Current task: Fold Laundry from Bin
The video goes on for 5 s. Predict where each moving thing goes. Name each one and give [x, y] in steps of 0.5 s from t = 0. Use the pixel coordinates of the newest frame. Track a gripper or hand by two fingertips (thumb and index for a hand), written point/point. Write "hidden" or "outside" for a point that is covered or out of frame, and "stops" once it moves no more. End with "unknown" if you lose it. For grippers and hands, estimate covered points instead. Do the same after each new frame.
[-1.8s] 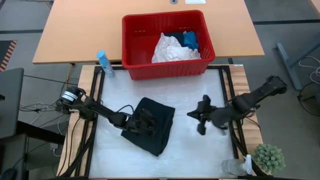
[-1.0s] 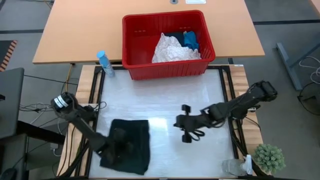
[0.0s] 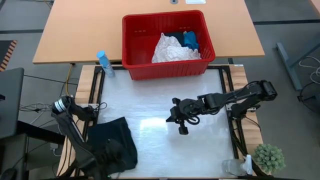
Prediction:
hand on the right: outside outside outside outside outside outside [203, 165]/[217, 159] [197, 162]/[211, 155] [187, 155]/[201, 148] [188, 157]/[202, 150] [190, 159]/[202, 151]
robot's left gripper: [125, 152]/[125, 152] [130, 170]/[130, 170] [132, 168]/[132, 168] [139, 117]/[139, 117] [116, 58]/[116, 58] [121, 49]/[121, 49] [138, 34]/[144, 38] [141, 28]/[146, 31] [140, 37]/[145, 39] [141, 38]/[145, 40] [142, 41]/[146, 43]
robot's right gripper: [166, 121]/[166, 121] [169, 121]/[169, 121] [171, 118]/[171, 117] [181, 87]/[181, 87] [184, 49]/[185, 48] [177, 39]/[178, 37] [174, 26]/[178, 22] [179, 22]/[184, 18] [171, 40]/[175, 37] [170, 38]/[174, 35] [173, 48]/[176, 45]

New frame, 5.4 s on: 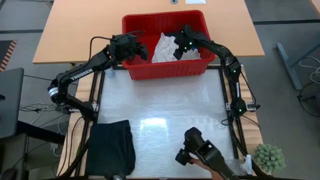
white lace top: [173, 51] [174, 48] [176, 44] [181, 44] [182, 71] [183, 85] [176, 73] [176, 64] [180, 62] [180, 64] [178, 65]
hand on the right: [190, 160]/[202, 152] [198, 161]/[211, 152] [204, 161]/[218, 151] outside outside outside outside outside outside outside outside
robot's left gripper: [142, 42]/[146, 44] [141, 42]/[146, 44] [148, 58]/[151, 62] [156, 73]/[156, 74] [153, 59]/[153, 59] [146, 46]/[146, 46] [139, 82]/[141, 87] [142, 85]/[145, 90] [151, 87]/[155, 91] [151, 87]/[154, 92] [151, 85]/[155, 89]
robot's right gripper: [174, 55]/[177, 51] [176, 55]/[176, 54] [180, 26]/[180, 26] [185, 14]/[186, 14] [187, 54]/[187, 54] [184, 67]/[184, 66] [178, 48]/[178, 47] [184, 37]/[184, 37] [185, 33]/[185, 32] [185, 34]/[185, 34] [184, 36]/[184, 35]

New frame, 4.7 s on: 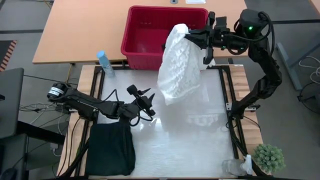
white lace top: [181, 65] [177, 65] [177, 65] [178, 65] [179, 65] [178, 64] [179, 64] [179, 64] [177, 66] [170, 77] [158, 93]
robot's left gripper: [151, 87]/[155, 92] [151, 83]/[155, 88] [154, 83]/[157, 88] [156, 83]/[159, 88] [156, 89]/[159, 94] [155, 93]/[158, 98] [155, 86]/[158, 91] [159, 82]/[162, 87] [160, 79]/[162, 80] [146, 71]/[146, 72] [136, 63]/[136, 63]
robot's right gripper: [184, 35]/[184, 35] [184, 36]/[184, 35] [184, 37]/[184, 36] [184, 36]/[185, 36] [185, 34]/[185, 34] [185, 35]/[185, 34] [185, 35]/[185, 34] [184, 34]/[184, 34] [182, 37]/[182, 37] [180, 46]/[180, 45] [185, 66]/[185, 64]

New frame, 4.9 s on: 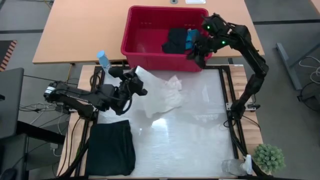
white lace top: [159, 93] [153, 91] [150, 88] [147, 85] [147, 85] [149, 85] [148, 85] [141, 81] [137, 79] stops
robot's left gripper: [136, 64]/[137, 65] [129, 53]/[129, 53] [126, 49]/[127, 50] [123, 44]/[124, 44] [126, 44]/[126, 44] [129, 46]/[129, 46] [129, 47]/[129, 47] [111, 37]/[111, 38] [115, 40]/[115, 41] [111, 40]/[111, 40] [111, 40]/[112, 40]
robot's right gripper: [186, 60]/[187, 57] [183, 105]/[181, 102] [158, 103]/[157, 100] [148, 95]/[149, 91] [140, 91]/[142, 88] [148, 77]/[150, 75] [153, 67]/[155, 65] [150, 75]/[152, 72] [128, 100]/[128, 97] [129, 88]/[131, 84] [131, 83]/[134, 77]

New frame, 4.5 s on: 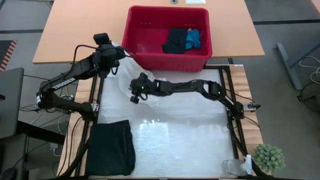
white lace top: [136, 79] [137, 80] [138, 80] [139, 81] [140, 80] [148, 70] [154, 59] [157, 47] [167, 61] [165, 63] [163, 65]
robot's left gripper: [111, 40]/[111, 40] [111, 40]/[112, 40] [116, 40]/[116, 40] [123, 43]/[124, 43] [119, 40]/[119, 41] [110, 33]/[110, 33] [119, 34]/[119, 34] [122, 9]/[122, 9] [132, 34]/[132, 35] [131, 6]/[131, 6] [129, 34]/[129, 35]
robot's right gripper: [129, 88]/[131, 84] [131, 83]/[134, 77] [130, 79]/[133, 73] [132, 75]/[134, 71] [134, 73]/[134, 72] [155, 54]/[156, 54] [189, 25]/[190, 25] outside [209, 17]/[209, 17] [216, 5]/[216, 5] [207, 28]/[208, 27]

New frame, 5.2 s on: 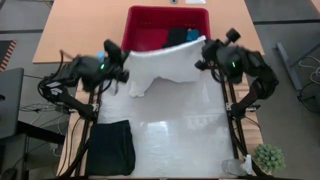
white lace top: [162, 66] [163, 80] [163, 95] [163, 103] stops
red plastic bin: [167, 39] [167, 39] [167, 39] [167, 39] [168, 34] [168, 32] [166, 28] stops
crumpled dark garment: [175, 41] [175, 41] [175, 41] [175, 41] [174, 37] [173, 34] [171, 28] stops
blue garment: [193, 39] [193, 39] [193, 39] [193, 39] [191, 34] [190, 31] [188, 26] stops
hand on the left: outside outside outside outside [119, 163]/[113, 158] [112, 165]/[112, 157] [103, 163]/[106, 152] outside outside outside outside
hand on the right: outside outside outside outside [214, 176]/[225, 164] [208, 175]/[221, 161] [200, 166]/[214, 152] outside outside outside outside
robot's left gripper: [130, 49]/[130, 49] [125, 75]/[125, 75] [134, 69]/[134, 69] [141, 69]/[141, 69] [143, 54]/[143, 56] [140, 55]/[140, 59] [133, 48]/[135, 52] [137, 58]/[138, 63] [134, 71]/[135, 76] [134, 74]/[135, 79] [135, 76]/[135, 81]
robot's right gripper: [207, 38]/[207, 37] [203, 49]/[203, 49] [199, 50]/[200, 50] [194, 66]/[194, 65] [189, 57]/[193, 53] [188, 53]/[193, 49] [185, 53]/[189, 49] [186, 86]/[186, 81] [195, 116]/[195, 110] [196, 121]/[196, 115] [200, 117]/[200, 116]

